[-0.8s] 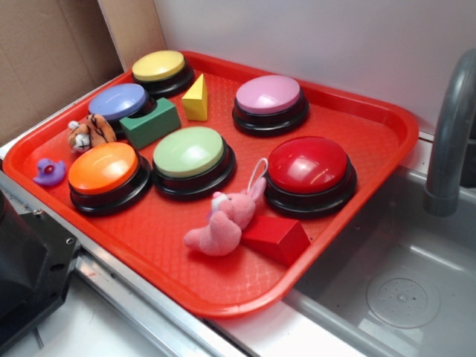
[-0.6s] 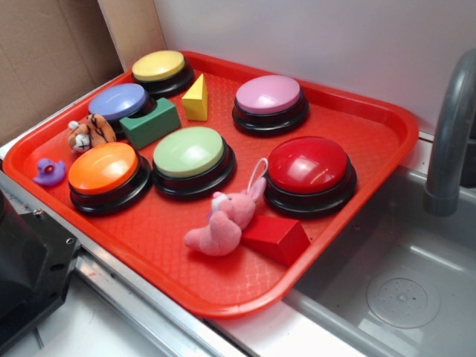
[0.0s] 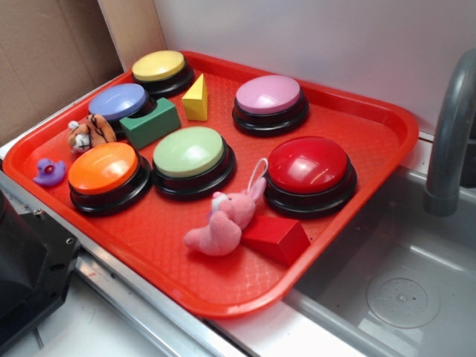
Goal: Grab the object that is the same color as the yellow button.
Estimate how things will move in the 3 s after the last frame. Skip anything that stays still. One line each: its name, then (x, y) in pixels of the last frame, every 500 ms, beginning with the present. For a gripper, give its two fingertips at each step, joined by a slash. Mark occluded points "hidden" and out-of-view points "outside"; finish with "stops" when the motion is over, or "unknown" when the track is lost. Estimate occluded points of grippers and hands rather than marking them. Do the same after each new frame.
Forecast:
robot's right gripper: outside/(80, 2) (110, 23)/(159, 22) (149, 47)/(198, 45) (172, 65)/(220, 62) (180, 90)/(226, 88) (194, 103)/(222, 101) (198, 104)/(219, 103)

